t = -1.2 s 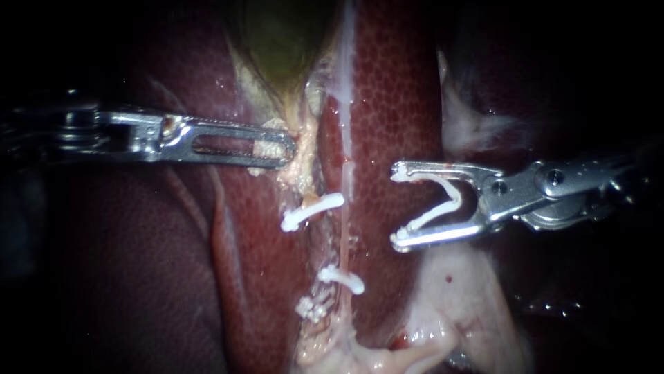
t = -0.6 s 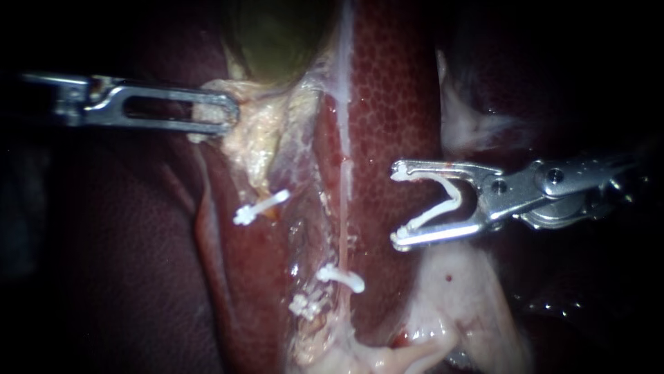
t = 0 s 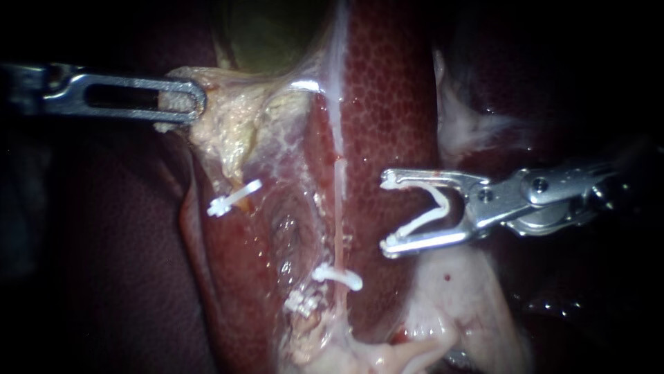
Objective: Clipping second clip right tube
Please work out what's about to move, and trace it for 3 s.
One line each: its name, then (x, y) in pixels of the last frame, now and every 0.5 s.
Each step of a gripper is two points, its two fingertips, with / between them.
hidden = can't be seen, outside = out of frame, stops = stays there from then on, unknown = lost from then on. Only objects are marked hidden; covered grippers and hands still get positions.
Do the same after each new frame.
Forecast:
white surgical clip: (417, 212) (386, 239) (361, 251) (340, 257) (333, 263) stops
right gripper: (383, 177)/(382, 250) (358, 213)/(354, 271) (334, 230)/(333, 284) (314, 239)/(312, 286) (306, 252)/(304, 286) (301, 263)/(302, 272) (301, 259)/(302, 269)

